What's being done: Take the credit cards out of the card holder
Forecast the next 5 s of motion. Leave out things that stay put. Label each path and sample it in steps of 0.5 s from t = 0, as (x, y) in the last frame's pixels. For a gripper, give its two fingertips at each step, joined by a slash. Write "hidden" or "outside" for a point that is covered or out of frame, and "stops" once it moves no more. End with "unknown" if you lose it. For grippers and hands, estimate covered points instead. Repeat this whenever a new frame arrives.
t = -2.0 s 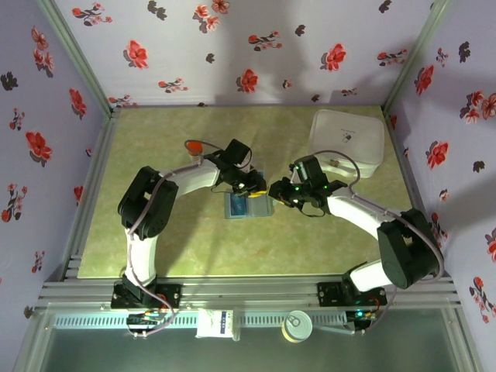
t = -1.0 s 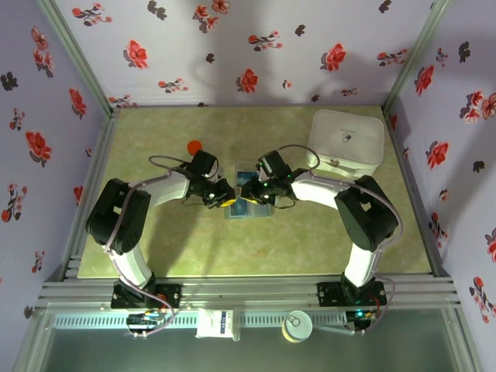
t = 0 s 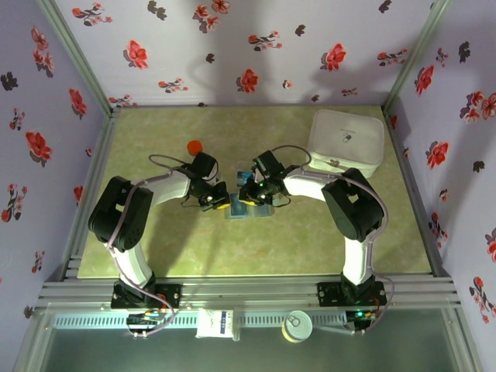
blue credit card: (238, 205) (239, 205) (240, 205) (242, 204) (243, 204) (244, 204) (244, 204) (244, 204) (243, 203) (246, 202) (250, 201)
robot's right gripper: (241, 200)/(246, 201) (241, 200)/(246, 201) (243, 201)/(248, 202) (245, 200)/(250, 201) (246, 197)/(251, 198) (249, 200)/(254, 201) (248, 201)/(253, 202) (246, 201)/(250, 203) (246, 201)/(249, 202) (249, 199)/(251, 199) (255, 200)/(257, 200)

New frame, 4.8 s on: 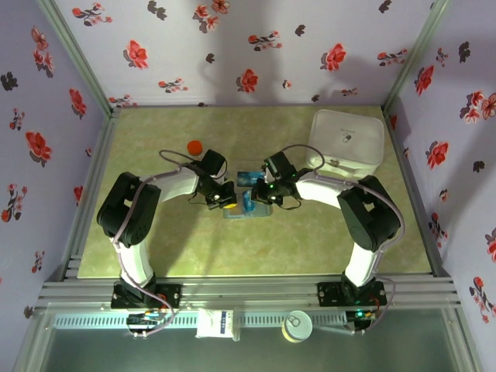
blue credit card: (249, 201) (252, 202) (255, 201) (256, 188) (257, 176) (257, 167) (254, 167) stops
robot's right gripper: (253, 199)/(254, 199) (257, 199)/(258, 200) (258, 199)/(259, 199) (259, 194)/(260, 194) (263, 178)/(264, 178) (257, 160)/(257, 160) (253, 159)/(254, 159) (252, 163)/(253, 158) (251, 158)/(253, 152) (255, 154)/(259, 147) (252, 176)/(258, 173)

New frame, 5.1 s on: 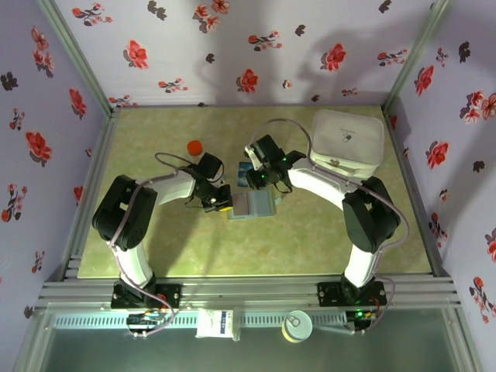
robot's right gripper: (252, 180)/(258, 177) (245, 185)/(251, 184) (239, 195)/(243, 196) (234, 200)/(240, 201) (234, 203)/(239, 204) (237, 204)/(242, 205) (240, 204)/(245, 205) stops

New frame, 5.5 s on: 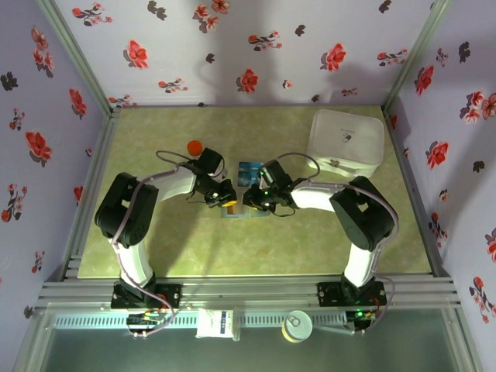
robot's left gripper: (234, 202)/(236, 202) (241, 198)/(243, 197) (253, 198)/(258, 196) (256, 198)/(262, 195) (255, 197)/(262, 194) (235, 200)/(240, 197) (226, 202)/(230, 199) (227, 201)/(228, 201) stops
robot's right gripper: (244, 202)/(248, 204) (255, 192)/(259, 194) (267, 193)/(272, 196) (269, 194)/(274, 197) (268, 195)/(273, 197) (250, 197)/(256, 199) (239, 196)/(244, 198) (237, 198)/(242, 200) stops

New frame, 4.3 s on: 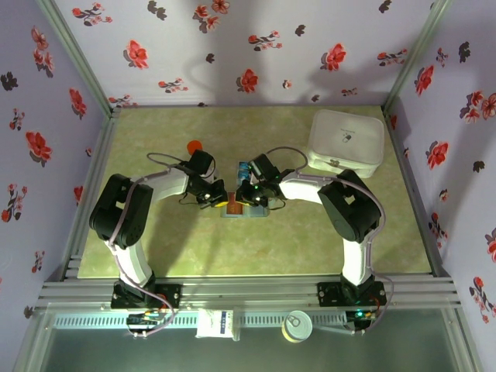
red credit card: (235, 203) (235, 203) (237, 203) (238, 203) (238, 203) (238, 203) (238, 203) (238, 202) (239, 202) (244, 202) (249, 202)
robot's right gripper: (237, 200)/(241, 202) (238, 201)/(242, 203) (240, 200)/(245, 202) (243, 199)/(248, 200) (246, 201)/(251, 203) (243, 201)/(248, 203) (242, 201)/(246, 203) (243, 200)/(245, 202) (245, 200)/(245, 200) (252, 200)/(252, 200) (256, 199)/(257, 200)

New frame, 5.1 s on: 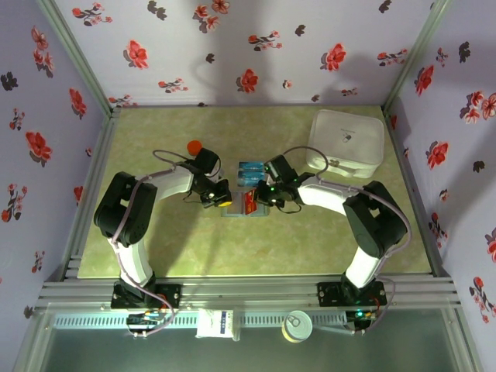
red credit card: (250, 202) (249, 203) (250, 202) (255, 196) (261, 186) (264, 180) (262, 180) (255, 190) (252, 198) (254, 200) (255, 201)
robot's right gripper: (256, 199)/(257, 199) (252, 198)/(254, 198) (251, 198)/(252, 199) (254, 199)/(255, 199) (261, 189)/(261, 189) (266, 179)/(266, 179) (264, 179)/(265, 179) (254, 194)/(254, 194) (252, 195)/(256, 195) (261, 198)/(266, 197) (261, 177)/(263, 173)

